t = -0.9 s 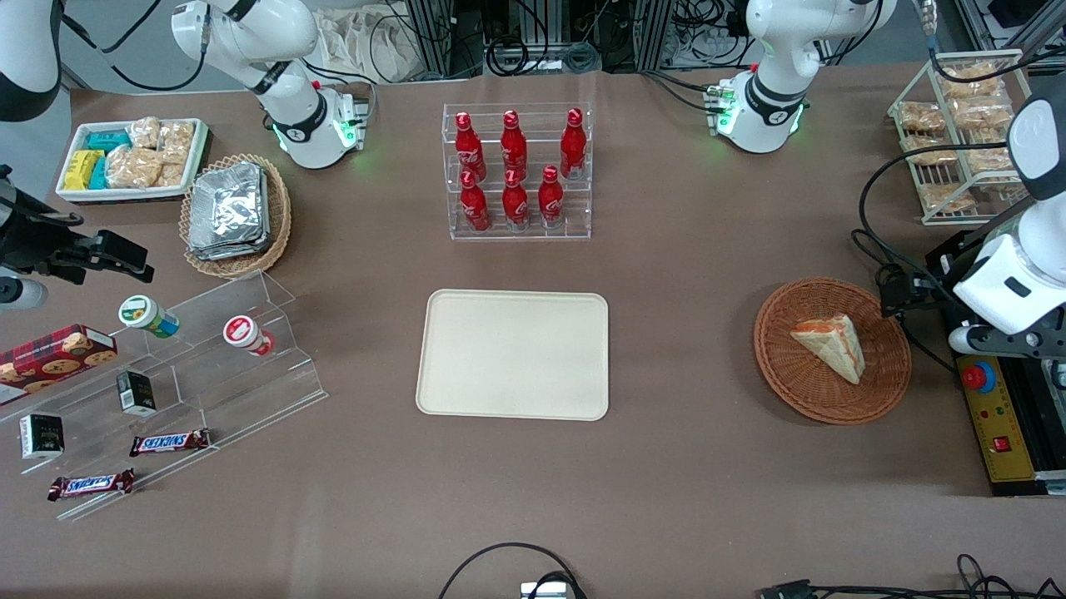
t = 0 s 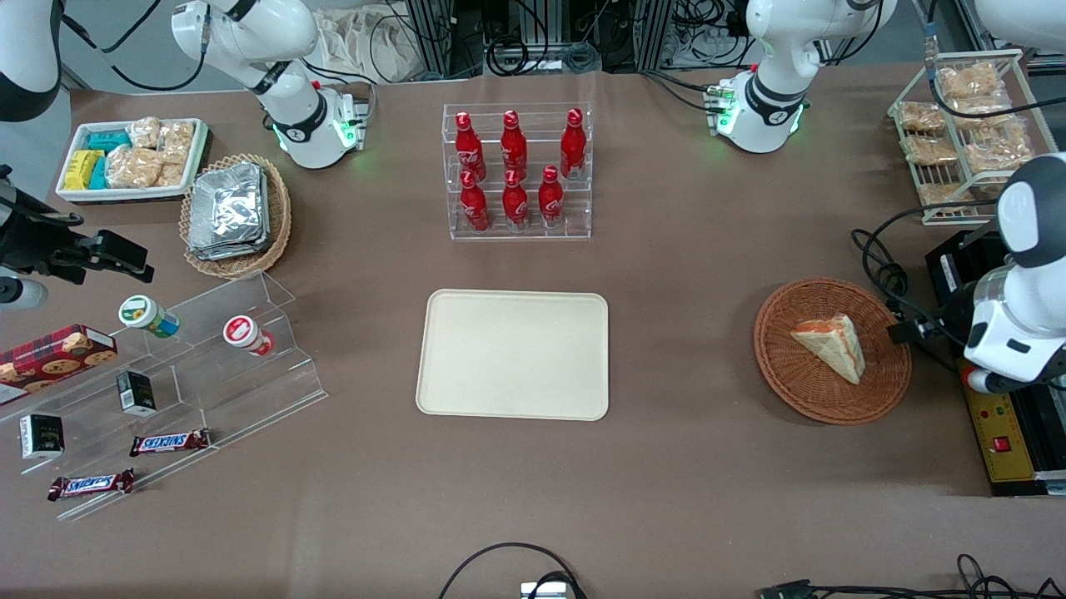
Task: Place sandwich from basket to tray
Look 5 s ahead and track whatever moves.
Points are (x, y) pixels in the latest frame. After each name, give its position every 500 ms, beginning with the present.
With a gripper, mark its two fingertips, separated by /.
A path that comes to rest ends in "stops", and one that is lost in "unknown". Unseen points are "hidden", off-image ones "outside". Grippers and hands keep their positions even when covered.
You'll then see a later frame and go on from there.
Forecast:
triangular sandwich: (833, 346) (833, 346) (833, 346) (833, 346) (833, 346) (833, 347) (842, 353) (851, 358) hidden hidden hidden
gripper: (893, 334)/(948, 315) (873, 359)/(907, 325) (857, 364)/(883, 327) (844, 364)/(868, 327) (837, 361)/(860, 325) (831, 352)/(846, 329) (845, 351)/(853, 339) (852, 352)/(860, 346) (694, 335)/(704, 332) (595, 342)/(605, 342) (578, 344)/(587, 343)

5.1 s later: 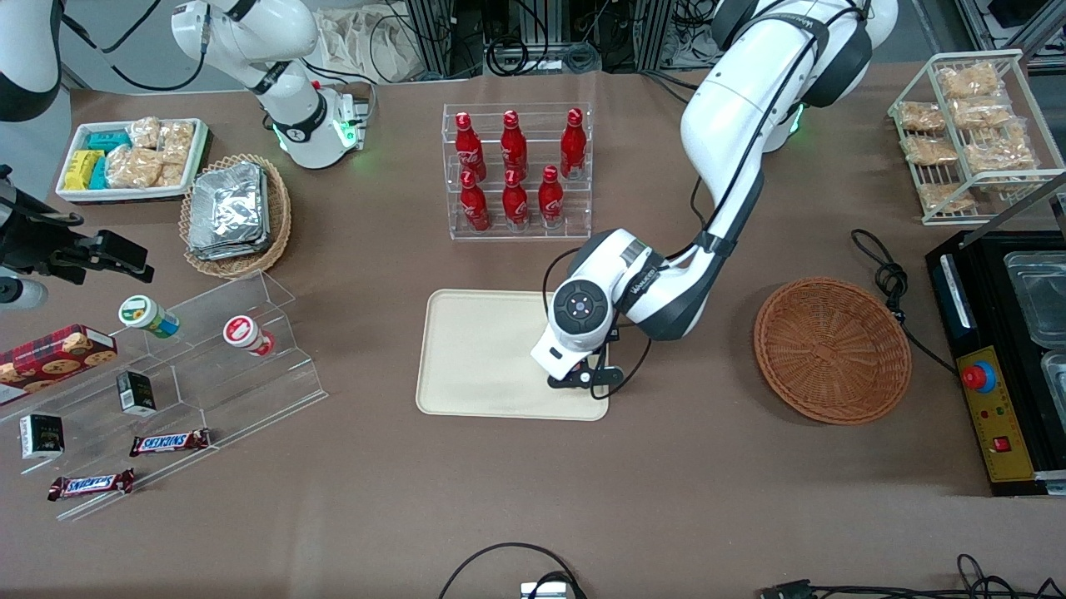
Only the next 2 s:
gripper: (578, 344)/(587, 343) (571, 347)/(597, 344) (600, 339)/(649, 329) (694, 313)/(748, 303) (834, 318)/(893, 306)

